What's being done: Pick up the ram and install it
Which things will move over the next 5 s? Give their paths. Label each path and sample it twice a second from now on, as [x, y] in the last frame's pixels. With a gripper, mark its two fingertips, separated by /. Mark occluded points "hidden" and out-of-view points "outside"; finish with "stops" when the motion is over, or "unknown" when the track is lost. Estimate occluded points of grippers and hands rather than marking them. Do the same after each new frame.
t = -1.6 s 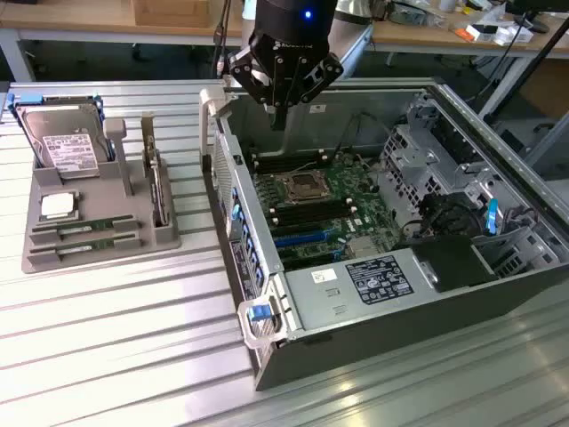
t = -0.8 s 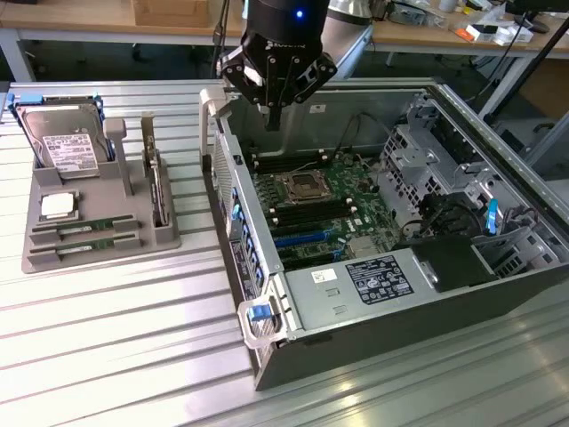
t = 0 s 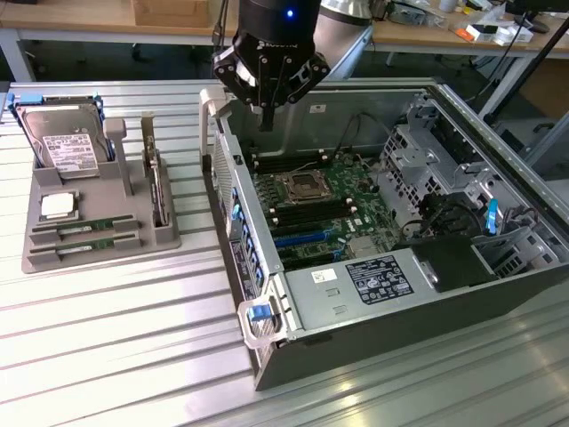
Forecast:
gripper: [261, 127]/[261, 127] [257, 127]/[256, 127] [250, 128]/[250, 128] [244, 128]/[243, 128] [238, 129]/[238, 129] [235, 129]/[234, 129] [231, 129]/[230, 129] [225, 130]/[224, 130] [219, 130]/[219, 130] [216, 130]/[216, 130] [211, 131]/[210, 131]

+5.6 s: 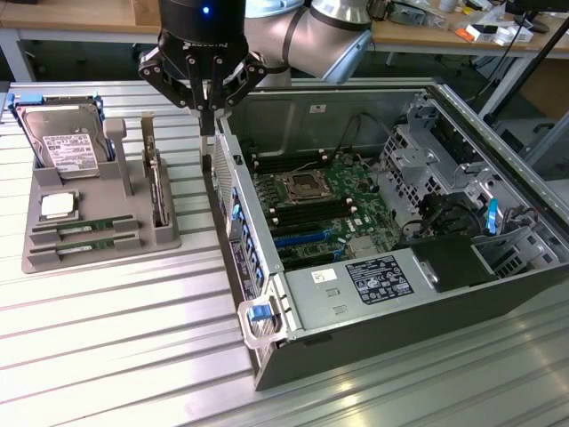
gripper: [205, 131]/[204, 131] [199, 131]/[198, 131] [195, 132]/[194, 132] [191, 132]/[191, 132] [187, 132]/[186, 132] [183, 132]/[183, 132] [179, 133]/[178, 133] [175, 133]/[174, 133] [172, 133]/[172, 133] [168, 133]/[167, 133] [163, 134]/[162, 134]

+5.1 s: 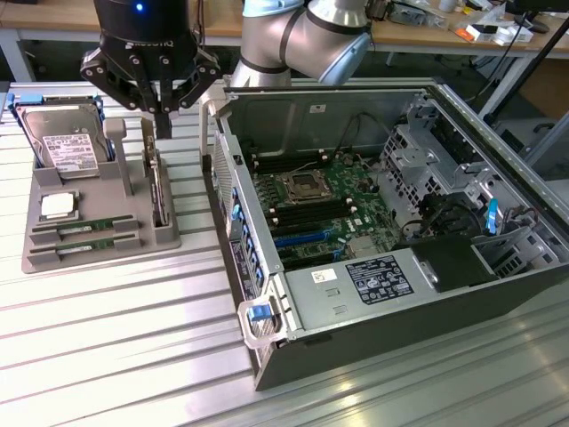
gripper: [161, 134]/[161, 134] [157, 134]/[157, 134] [153, 134]/[152, 134] [149, 135]/[148, 135] [145, 135]/[145, 135] [141, 135]/[141, 135] [138, 135]/[137, 135] [134, 136]/[133, 136] [130, 136]/[130, 136] [126, 136]/[126, 136] [123, 136]/[123, 136]

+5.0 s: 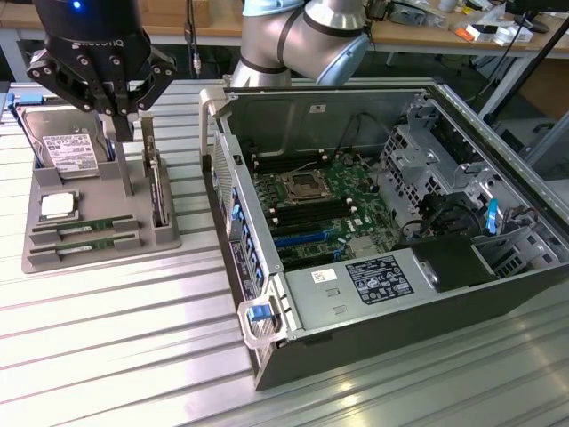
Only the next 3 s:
gripper: [123, 136]/[123, 136] [120, 137]/[120, 137] [118, 137]/[117, 137] [113, 137]/[112, 137] [108, 137]/[108, 137] [104, 138]/[103, 138] [104, 138]/[103, 138]

